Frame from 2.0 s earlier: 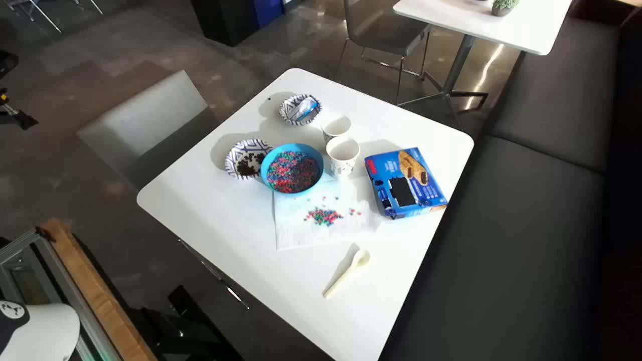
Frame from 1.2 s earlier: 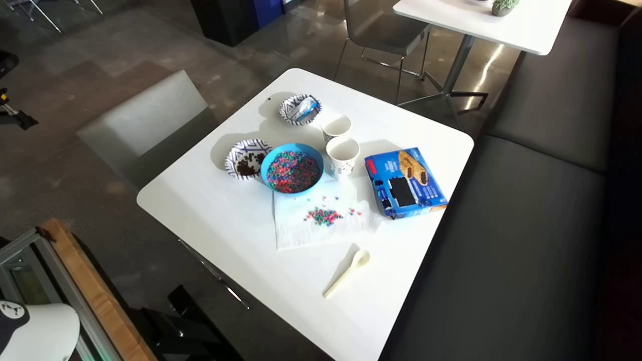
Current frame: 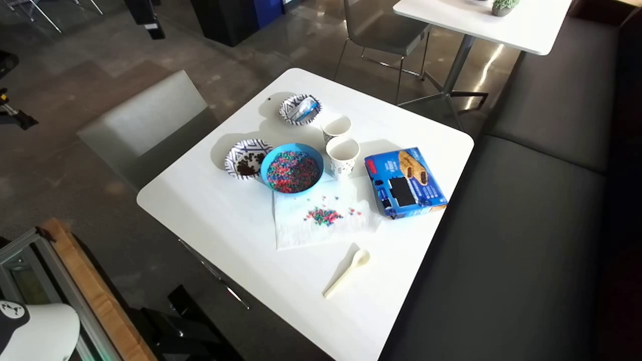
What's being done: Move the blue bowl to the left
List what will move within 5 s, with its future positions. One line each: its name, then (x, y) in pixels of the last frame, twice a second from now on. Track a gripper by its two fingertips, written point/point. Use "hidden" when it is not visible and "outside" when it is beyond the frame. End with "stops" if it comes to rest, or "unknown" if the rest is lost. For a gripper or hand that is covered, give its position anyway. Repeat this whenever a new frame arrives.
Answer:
gripper: (161, 38)/(157, 7) (226, 71)/(224, 51) (249, 88)/(246, 71) (262, 94)/(259, 76) (267, 99)/(264, 82) (278, 125)/(276, 108) (289, 133)/(287, 119) (295, 139)/(293, 129) (294, 146)/(292, 137) (297, 148)/(296, 141) (298, 150)/(297, 144)

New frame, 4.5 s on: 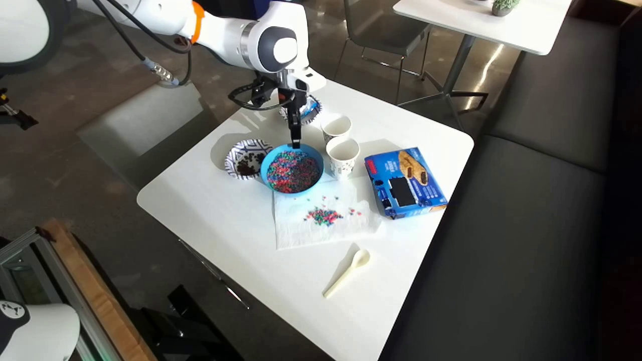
blue bowl of colorful cereal: (292, 169) (293, 168) (293, 167) (293, 166) (289, 166) (283, 165) (287, 162) (290, 153) (291, 151) stops
gripper: (298, 148)/(296, 141) (298, 150)/(297, 144) (296, 149)/(296, 148) (293, 147)/(293, 146) (290, 145)/(290, 145) (284, 146)/(284, 146) (287, 143)/(287, 142) (289, 134)/(289, 134) stops

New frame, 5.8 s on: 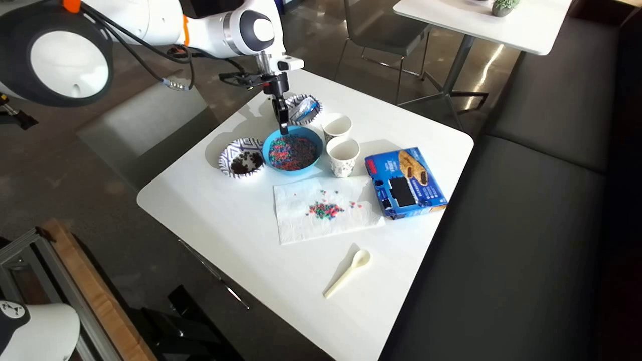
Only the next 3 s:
blue bowl of colorful cereal: (293, 150) (291, 147) (291, 138) (290, 131) (288, 128) (285, 125) (284, 123)
gripper: (287, 134)/(286, 134) (285, 130)/(284, 130) (282, 124)/(281, 123) (279, 117)/(278, 116) (273, 112)/(272, 112) (271, 110)/(269, 110) (273, 91)/(262, 91)

